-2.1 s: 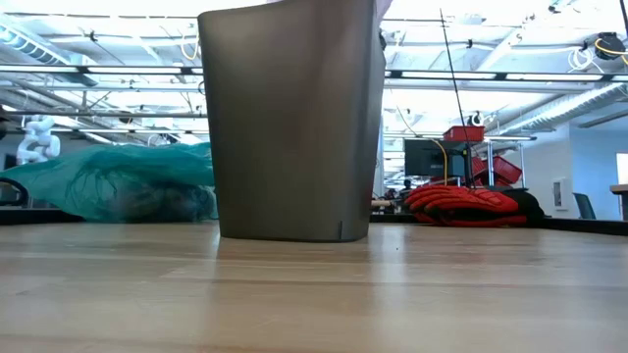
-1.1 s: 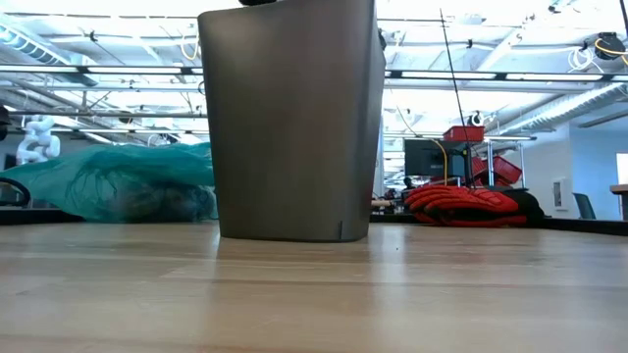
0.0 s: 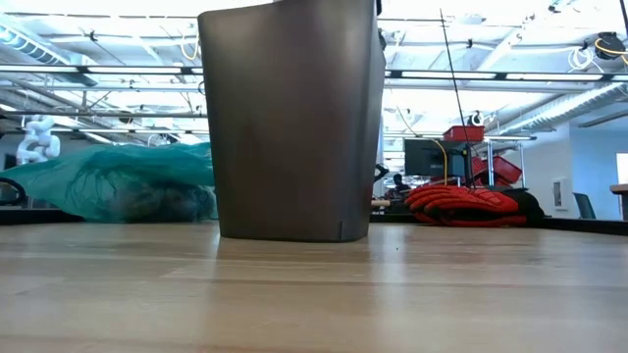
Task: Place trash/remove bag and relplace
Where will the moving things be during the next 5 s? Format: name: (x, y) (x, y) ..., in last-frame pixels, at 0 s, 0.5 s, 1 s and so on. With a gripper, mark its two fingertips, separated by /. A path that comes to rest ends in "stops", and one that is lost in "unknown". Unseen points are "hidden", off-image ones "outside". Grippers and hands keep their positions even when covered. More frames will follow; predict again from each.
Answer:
pale pink trash bag: hidden hidden (299, 75) (299, 78) (299, 78) (297, 79) (290, 83) (291, 83) hidden hidden hidden
robot's right gripper: outside outside outside outside (343, 14)/(347, 31) (338, 78)/(339, 78) (297, 52)/(297, 52) (319, 47)/(319, 47) (276, 41)/(276, 41) (285, 96)/(285, 96) (291, 68)/(291, 68)

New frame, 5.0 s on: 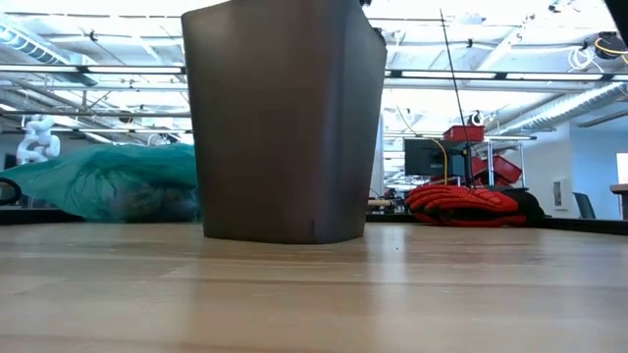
dark gray trash bin: (284, 116) (285, 115) (286, 114) (273, 110) (258, 111) (258, 111) (271, 108) (289, 115) (298, 120) stops
robot's right gripper: (291, 68)/(291, 68) (249, 7)/(249, 7) (283, 87)/(283, 87) (281, 72)/(281, 72) outside outside (241, 87)/(241, 87) (275, 136)/(275, 136) (283, 85)/(283, 85) (277, 93)/(284, 100) (294, 34)/(299, 46)

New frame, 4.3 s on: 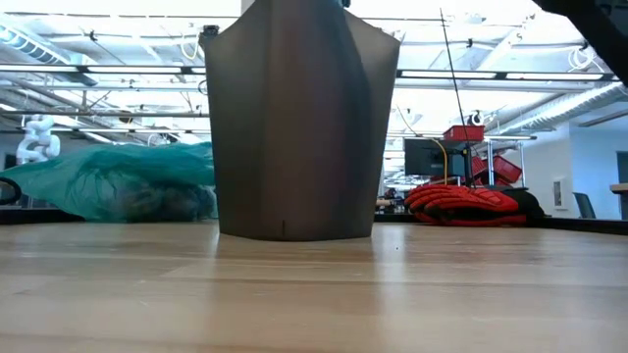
robot's right gripper: (280, 75)/(286, 81) (283, 60)/(290, 72) outside outside outside outside (294, 40)/(294, 40) (305, 74)/(306, 75) (337, 26)/(350, 39) (373, 17)/(374, 27) (382, 27)/(380, 37)

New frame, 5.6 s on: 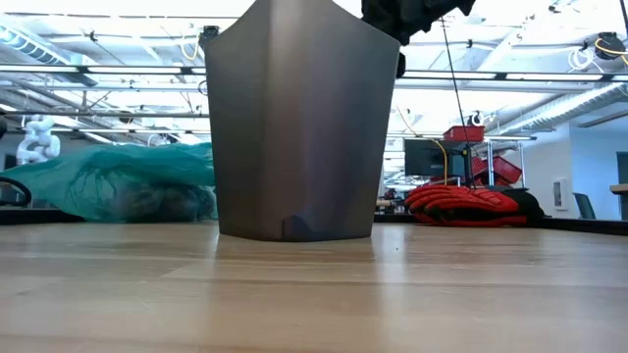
dark gray trash bin: (298, 120) (298, 120) (298, 120) (292, 119) (286, 119) (281, 119) stops
robot's right gripper: (341, 46)/(344, 61) (331, 27)/(333, 43) (315, 44)/(317, 53) (322, 32)/(322, 32) (329, 48)/(333, 64) (303, 45)/(303, 47) (311, 35)/(311, 35) stops

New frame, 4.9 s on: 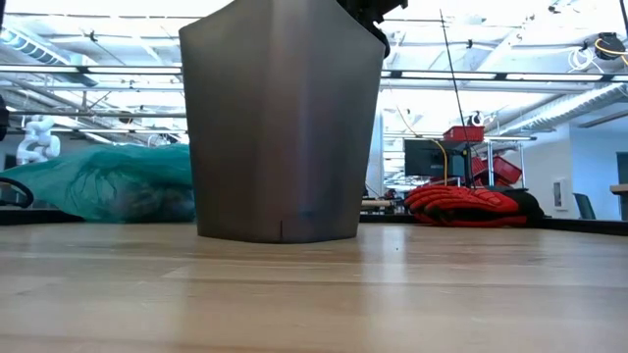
robot's left gripper: outside (296, 1)/outside outside outside (292, 1)/outside outside (290, 18)/(289, 15) outside outside (298, 21)/(296, 17) (280, 11)/(279, 11)

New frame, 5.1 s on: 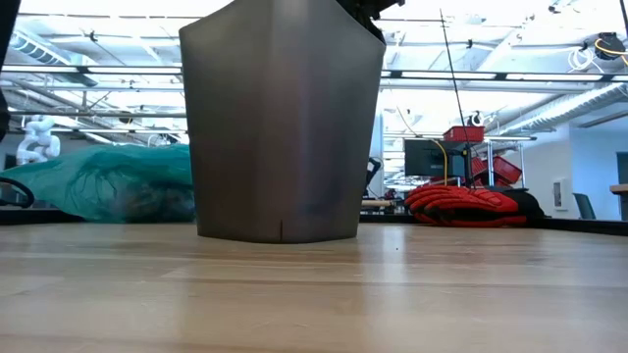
robot's right gripper: (309, 26)/(309, 26) (319, 44)/(319, 44) outside outside/(317, 10) outside/(280, 8) outside outside outside outside outside (283, 28)/(292, 49)

